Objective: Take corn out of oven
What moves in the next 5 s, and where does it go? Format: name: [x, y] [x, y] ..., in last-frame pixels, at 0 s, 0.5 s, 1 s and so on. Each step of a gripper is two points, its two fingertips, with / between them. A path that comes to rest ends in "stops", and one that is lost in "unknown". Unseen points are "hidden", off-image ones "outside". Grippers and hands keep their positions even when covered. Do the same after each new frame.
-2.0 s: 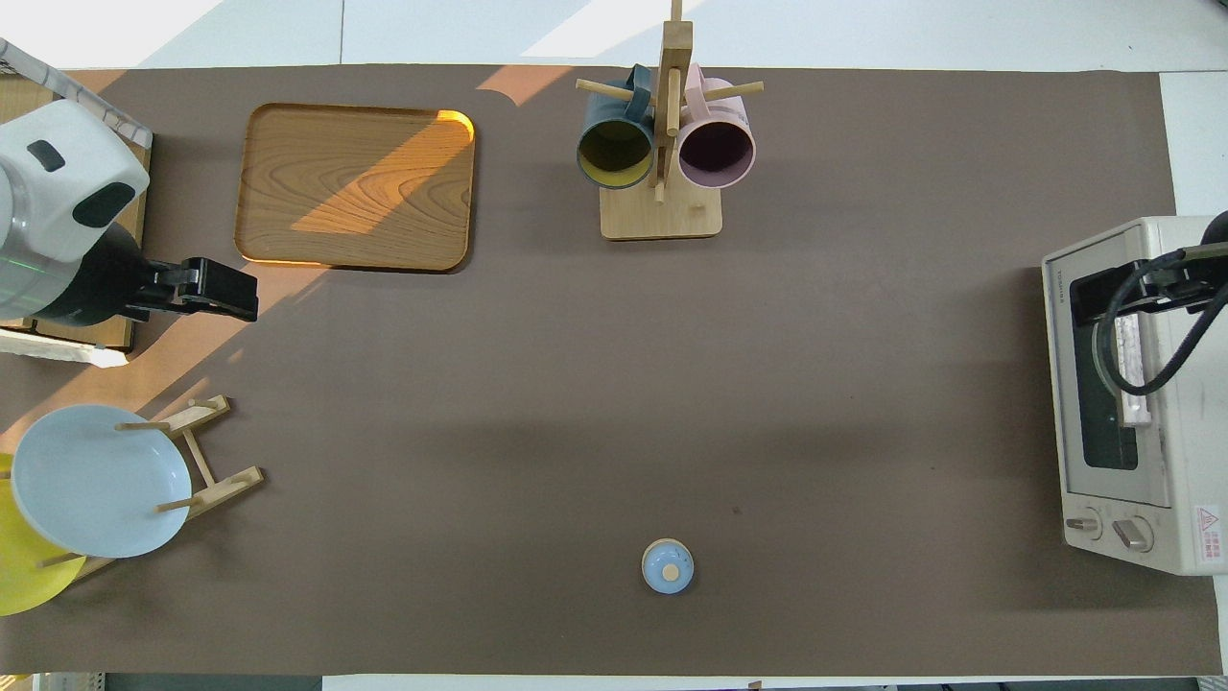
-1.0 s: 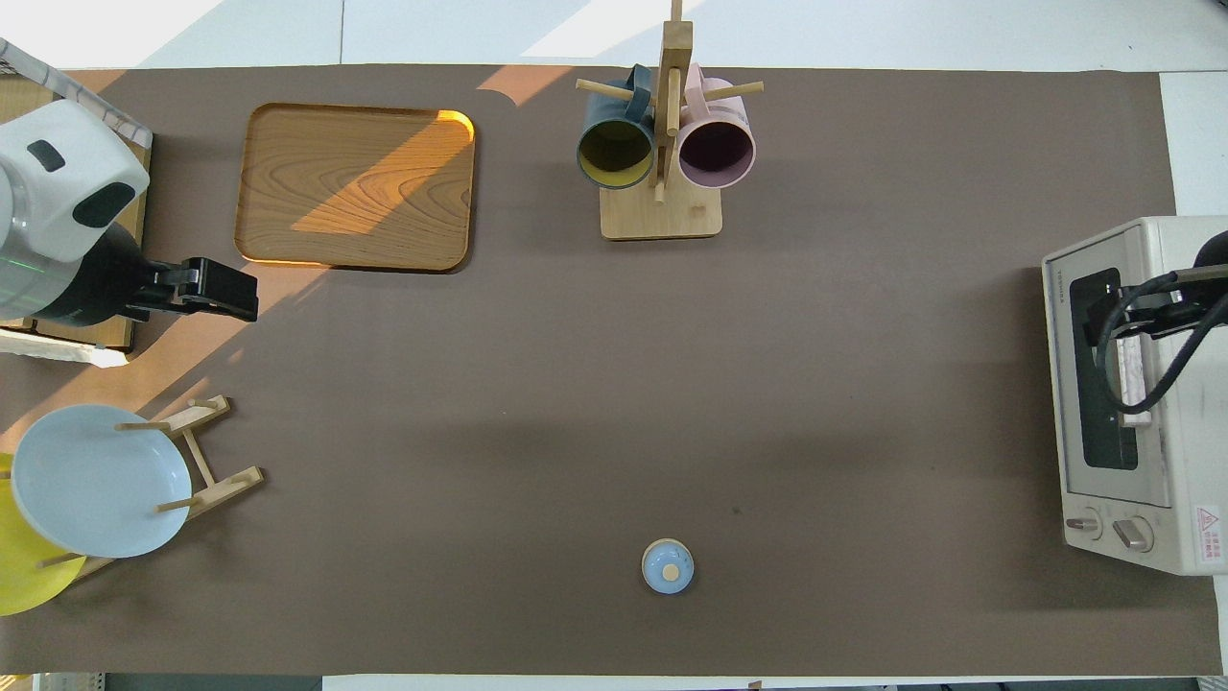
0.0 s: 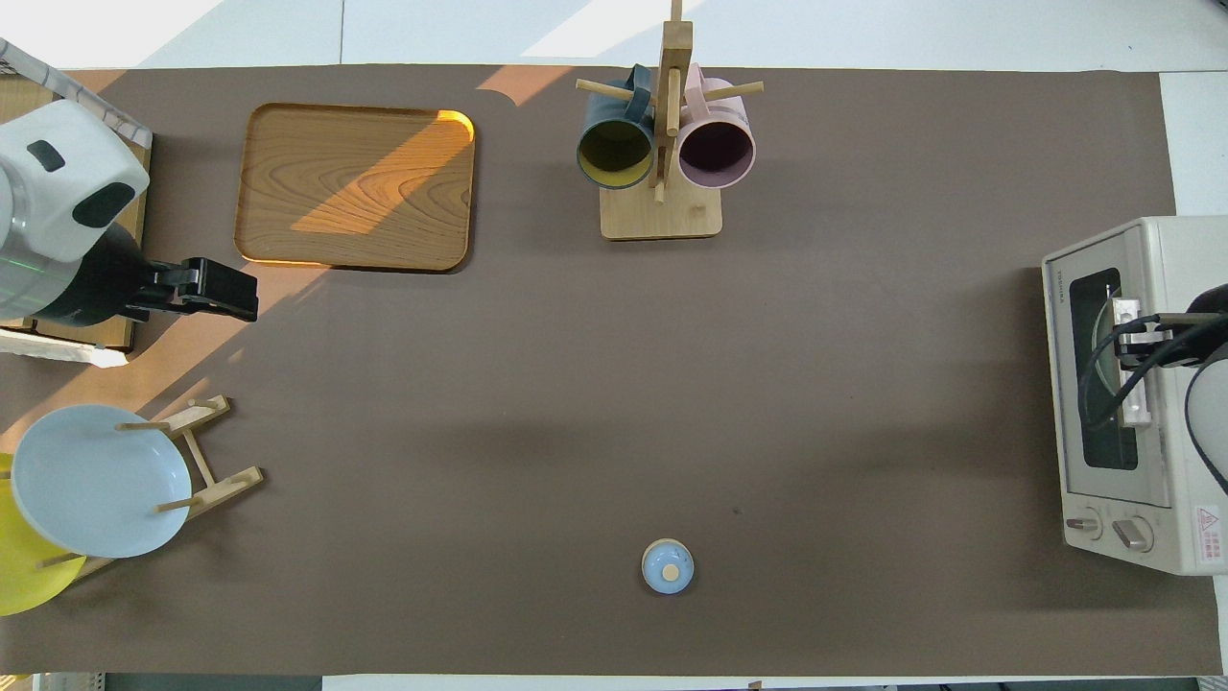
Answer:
toaster oven door with glass window: [1107, 365] [1107, 365] [1107, 365] [1079, 367] [1025, 371] [1003, 375] stops
light green plate: hidden hidden hidden [1132, 349] hidden hidden hidden hidden [1090, 349] [1082, 350] [1051, 353]
yellow corn cob: hidden hidden hidden [1134, 344] hidden hidden hidden hidden [1067, 349] [1067, 351] hidden
robot's left gripper: [245, 305]/[143, 306] [245, 305]/[143, 306] [245, 304]/[143, 306] [244, 304]/[142, 305] [244, 303]/[142, 305] [243, 297]/[141, 299] [244, 285]/[142, 287] [252, 278]/[149, 279] stops
robot's right gripper: [1131, 358]/[1130, 358] [1145, 374]/[1144, 374] [1139, 379]/[1139, 379] [1083, 379]/[1083, 379] [979, 369]/[979, 369] [930, 367]/[929, 367] [896, 365]/[895, 365] [974, 349]/[937, 344] [1036, 360]/[992, 357] [1018, 373]/[996, 373] [971, 374]/[969, 374]

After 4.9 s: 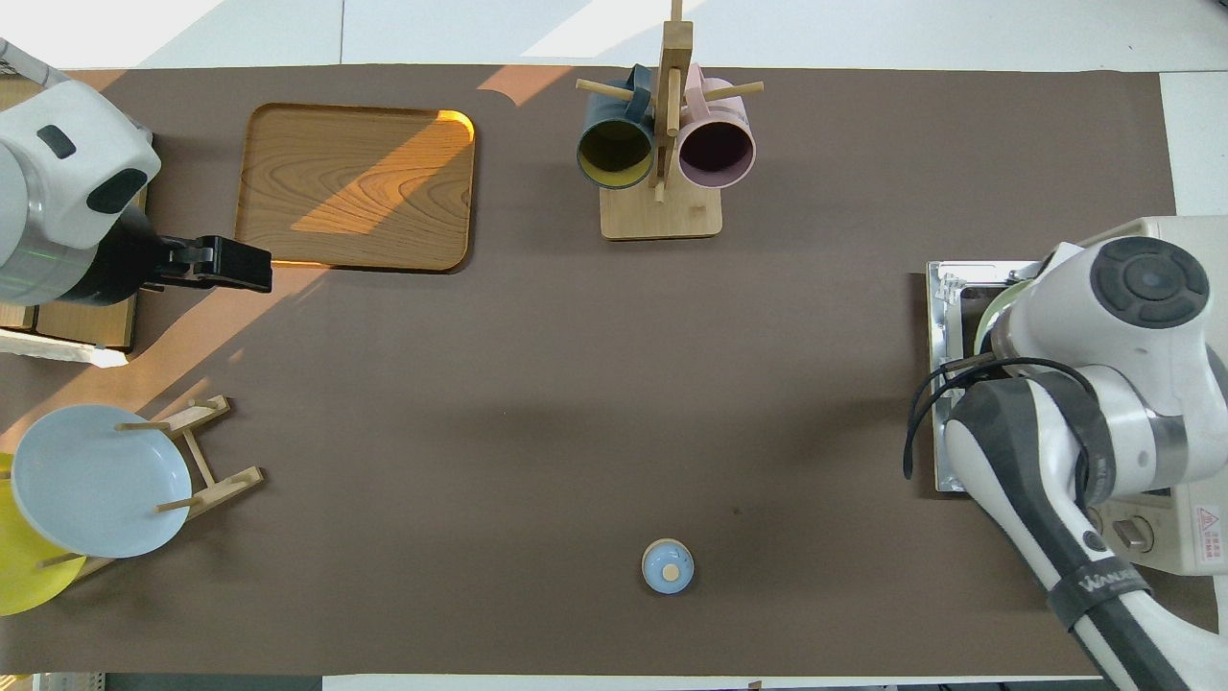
light green plate: [1051, 353] hidden [771, 386] [681, 382] [661, 381] hidden [654, 380] stops
yellow corn cob: hidden hidden [787, 388] [685, 384] [679, 384] hidden [652, 386] [648, 386] [654, 386] [658, 384] [644, 381]
robot's left gripper: [259, 275]/[158, 276] [262, 275]/[161, 275] [278, 283]/[179, 282] [278, 281]/[179, 280] [279, 277]/[180, 275] [284, 276]/[186, 275] [371, 291]/[279, 284] [599, 326]/[520, 321] [675, 357]/[605, 354] [674, 357]/[606, 356] [664, 365]/[622, 364]
robot's right gripper: [984, 374]/[979, 375] [873, 373]/[871, 374] [708, 400]/[706, 401] [616, 387]/[614, 388] [591, 386]/[587, 386] [613, 366]/[586, 367] [731, 341]/[731, 341] [844, 362]/[843, 362] [888, 365]/[887, 365] [917, 363]/[916, 363] [927, 361]/[927, 361]

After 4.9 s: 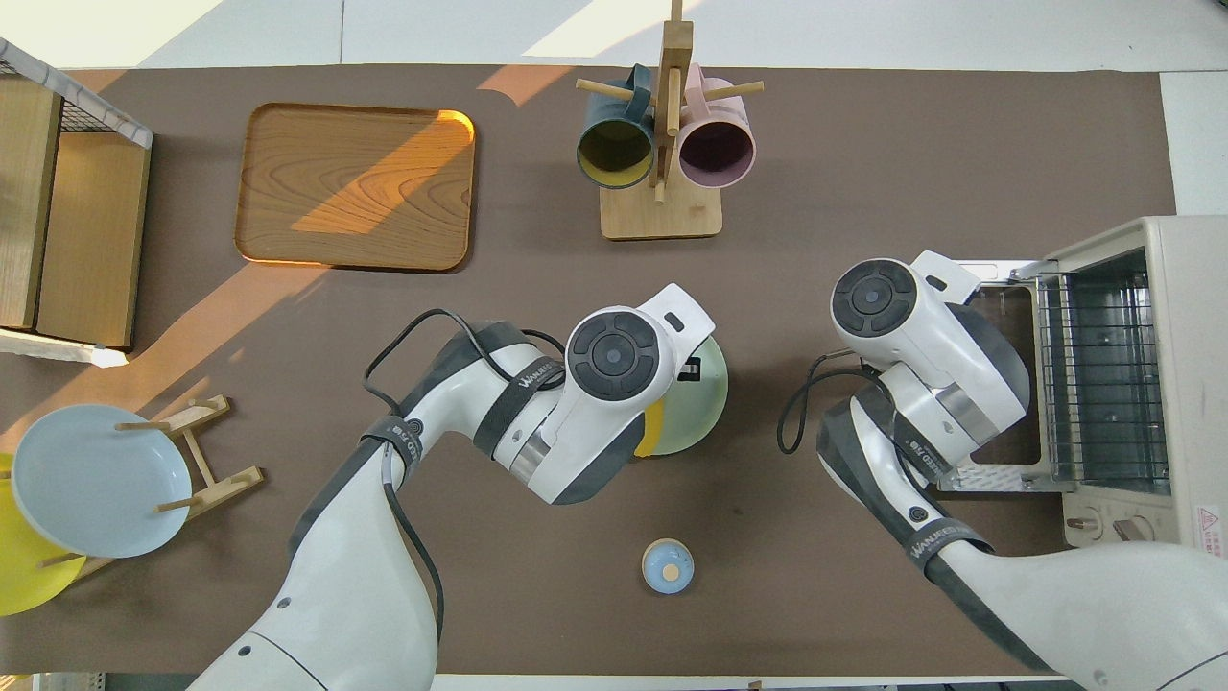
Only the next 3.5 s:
toaster oven door with glass window: [996, 376] [1042, 370] [1087, 366] [1107, 365] stops
yellow corn cob: [647, 386] [616, 336] [423, 232] [338, 167] [341, 156] stops
robot's left gripper: [667, 366]/[618, 364] [634, 317]/[594, 319] [409, 195]/[366, 198] [359, 136]/[321, 139] [354, 133]/[317, 134] [362, 131]/[296, 132] [314, 119]/[236, 121] [217, 187]/[116, 191]
robot's right gripper: [926, 361]/[925, 361] [1046, 340]/[1045, 341] [1138, 345]/[1137, 345] [1101, 321]/[1084, 324] [1139, 334]/[1062, 347] [1157, 327]/[1056, 343] stops

